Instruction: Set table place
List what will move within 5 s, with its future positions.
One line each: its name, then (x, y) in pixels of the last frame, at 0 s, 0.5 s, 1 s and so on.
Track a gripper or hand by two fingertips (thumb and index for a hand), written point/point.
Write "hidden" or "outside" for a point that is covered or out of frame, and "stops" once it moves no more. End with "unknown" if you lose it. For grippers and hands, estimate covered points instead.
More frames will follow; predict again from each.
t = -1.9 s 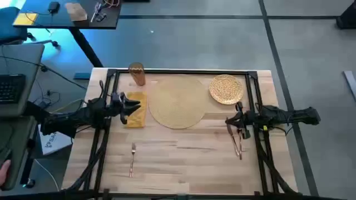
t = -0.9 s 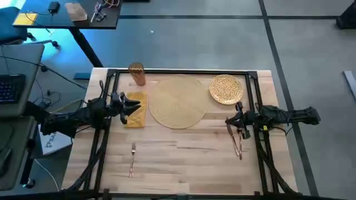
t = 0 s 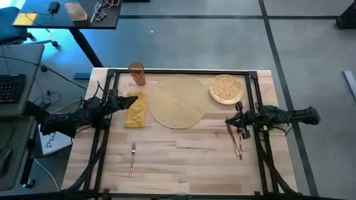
copper fork: (132, 159) (132, 159) (132, 159) (132, 159) (148, 151) (164, 144) (183, 137) (202, 131) stops
left gripper: (138, 97)/(137, 98) (133, 127)/(135, 138) (135, 150)/(127, 155) (135, 155)/(129, 156) (149, 149)/(145, 151) (166, 144)/(163, 145) (185, 138)/(183, 139) (205, 132)/(203, 134) (206, 132)/(204, 134) (207, 132)/(205, 134) (203, 131)/(200, 135)
right gripper: (225, 121)/(225, 123) (225, 121)/(225, 123) (225, 121)/(225, 123) (225, 121)/(225, 123) (225, 120)/(225, 122) (224, 119)/(224, 121) (221, 118)/(222, 120) (219, 116)/(220, 118) (210, 116)/(210, 121) (205, 117)/(205, 122) (205, 121)/(206, 123)

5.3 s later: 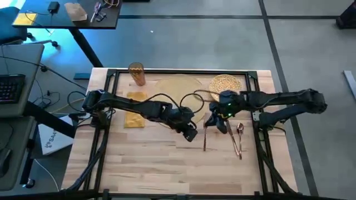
copper fork: (205, 133) (220, 144) (233, 141) stops
amber drinking glass: (137, 74) (137, 74) (137, 74) (137, 74) (137, 74) (137, 74) (138, 74) (147, 75) (164, 80) (169, 87) (173, 89)
left gripper: (196, 129)/(192, 136) (191, 137)/(184, 142) (191, 139)/(184, 144) (182, 136)/(174, 140) (173, 133)/(164, 137) (161, 121)/(150, 123) (145, 88)/(132, 89) (144, 84)/(131, 84) (144, 84)/(132, 85) (158, 88)/(151, 96) (169, 87)/(168, 98)
right gripper: (204, 124)/(206, 126) (220, 133)/(221, 135) (227, 132)/(229, 133) (224, 128)/(226, 132) (220, 125)/(223, 130) (217, 123)/(221, 129) (215, 124)/(218, 129) (210, 122)/(212, 126) (208, 121)/(209, 123) stops

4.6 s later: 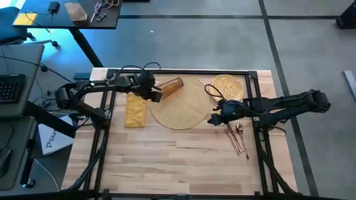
amber drinking glass: (170, 88) (174, 89) (155, 77) (140, 67) (127, 74) stops
left gripper: (161, 89)/(156, 98) (171, 86)/(171, 98) (158, 75)/(154, 83) (147, 65)/(139, 71) (131, 68)/(125, 74) (128, 67)/(122, 74) (128, 65)/(123, 72) (131, 65)/(122, 65) (142, 68)/(130, 65) (148, 90)/(137, 89) (150, 125)/(139, 124)
right gripper: (207, 121)/(209, 123) (207, 121)/(209, 123) (207, 121)/(209, 123) (207, 121)/(209, 123) (207, 122)/(209, 125) (207, 122)/(209, 125) (207, 122)/(209, 125) (207, 122)/(209, 125) (207, 123)/(209, 125) (208, 125)/(210, 128) (209, 129)/(211, 131)

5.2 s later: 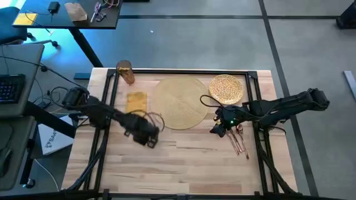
yellow cloth napkin: (136, 109) (136, 109) (144, 125) (146, 139) (146, 139) (146, 140) (147, 141) (147, 141) (148, 142) (156, 131) (165, 121)
left gripper: (151, 139)/(140, 138) (146, 123)/(133, 122) (149, 135)/(141, 134) (145, 145)/(139, 144) (144, 126)/(135, 126) (146, 121)/(136, 121) (147, 123)/(138, 123) (142, 124)/(139, 124) (144, 125)/(141, 125) (154, 119)/(152, 120) (164, 113)/(163, 115)
right gripper: (210, 131)/(212, 133) (209, 128)/(211, 131) (209, 132)/(211, 134) (208, 127)/(210, 130) (208, 125)/(209, 128) (207, 124)/(209, 127) (207, 124)/(209, 127) (207, 124)/(209, 127) (207, 124)/(209, 127) (204, 120)/(204, 124) (200, 116)/(199, 121)

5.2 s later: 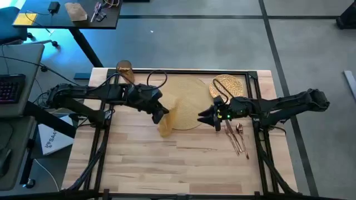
yellow cloth napkin: (168, 117) (172, 133) (171, 139) (170, 139) (172, 137) (180, 135) (185, 139) (189, 142) stops
left gripper: (169, 111)/(167, 113) (172, 114)/(170, 116) (169, 118)/(168, 120) (166, 124)/(165, 126) (163, 123)/(161, 126) (155, 110)/(151, 113) (153, 111)/(150, 114) stops
right gripper: (198, 114)/(197, 119) (184, 117)/(183, 125) (180, 125)/(181, 133) (185, 132)/(187, 139) (178, 131)/(180, 134) (183, 119)/(185, 121) (186, 129)/(188, 131) (188, 135)/(191, 139) (193, 137)/(197, 143) (198, 141)/(202, 148) (197, 152)/(199, 155)

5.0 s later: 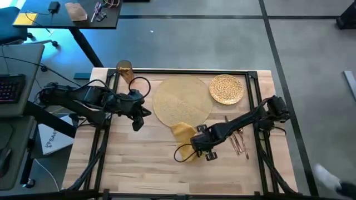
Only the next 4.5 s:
yellow cloth napkin: (189, 142) (186, 137) (185, 146) (185, 146) (185, 146) (182, 147) (179, 148) (178, 148) (180, 142) (185, 131)
left gripper: (151, 112)/(149, 115) (151, 111)/(149, 113) (151, 111)/(149, 113) (151, 111)/(148, 113) (150, 111)/(148, 113) (154, 111)/(152, 114) (167, 115)/(166, 119) (181, 117)/(181, 124) (180, 118)/(180, 123) (170, 135)/(166, 137)
right gripper: (197, 152)/(199, 155) (189, 118)/(190, 121) (188, 129)/(190, 132) (189, 134)/(193, 139) (190, 139)/(192, 143) (181, 137)/(182, 139) (179, 129)/(180, 131) (182, 122)/(184, 124) (187, 114)/(188, 116) (199, 105)/(200, 107)
passer-by's hand: outside (330, 137)/(329, 143) (299, 81)/(300, 88) (263, 48)/(266, 53) outside outside outside outside outside outside

